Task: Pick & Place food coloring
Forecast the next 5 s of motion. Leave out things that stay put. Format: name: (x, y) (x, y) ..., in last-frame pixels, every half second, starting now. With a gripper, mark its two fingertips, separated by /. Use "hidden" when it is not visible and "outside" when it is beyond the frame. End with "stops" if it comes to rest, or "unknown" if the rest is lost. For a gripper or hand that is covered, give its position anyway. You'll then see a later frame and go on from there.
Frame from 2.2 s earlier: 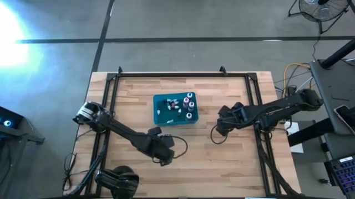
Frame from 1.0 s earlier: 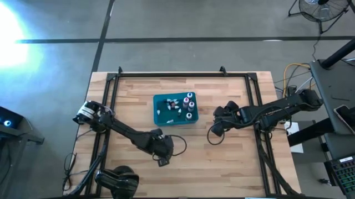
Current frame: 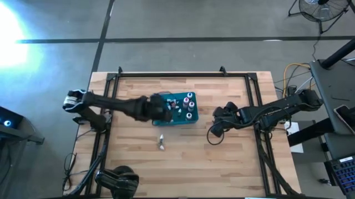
small food coloring bottle: (161, 146) hidden hidden hidden hidden hidden hidden hidden (161, 123) stops
robot's left gripper: (160, 105)/(164, 107) (163, 138)/(166, 144) (164, 147)/(163, 153) (164, 144)/(162, 150) (162, 145)/(161, 149) (163, 147)/(163, 149) (160, 100)/(161, 101) (163, 100)/(166, 104) (167, 141)/(168, 147) (164, 137)/(166, 142) (163, 137)/(164, 142)
robot's right gripper: (213, 121)/(218, 114) (214, 124)/(219, 117) (214, 126)/(219, 119) (214, 126)/(219, 119) (215, 126)/(220, 119) (217, 126)/(222, 119) (217, 126)/(222, 119) (217, 129)/(222, 122) stops

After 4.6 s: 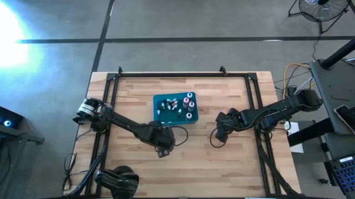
small food coloring bottle: hidden hidden hidden hidden (174, 119) (166, 121) stops
robot's left gripper: (164, 136)/(166, 142) (163, 137)/(164, 142) (161, 140)/(162, 143) (174, 126)/(174, 127) (174, 100)/(178, 104) (168, 86)/(172, 91) (158, 110)/(160, 114) (132, 99)/(132, 103) (134, 104)/(134, 107) (140, 111)/(141, 115) (139, 108)/(139, 111)
robot's right gripper: (218, 129)/(222, 122) (219, 130)/(223, 123) (219, 130)/(223, 123) (219, 130)/(223, 123) (219, 128)/(223, 121) (216, 123)/(221, 115) (214, 121)/(214, 114) (228, 105)/(227, 98) (232, 105)/(229, 99) (225, 112)/(224, 107) (226, 114)/(224, 109)

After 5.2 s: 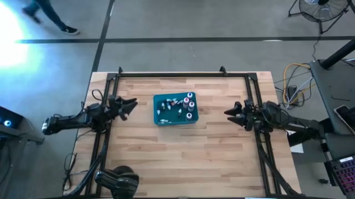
robot's left gripper: (137, 101)/(138, 103) (136, 99)/(137, 101) (136, 99)/(137, 102) (136, 99)/(138, 102) (140, 117)/(139, 123) (140, 107)/(141, 113) stops
robot's right gripper: (227, 117)/(224, 112) (228, 123)/(224, 118) (227, 123)/(224, 118) (227, 123)/(223, 118) (227, 123)/(223, 118) (227, 123)/(223, 118) (227, 123)/(224, 118) (227, 127)/(225, 117) stops

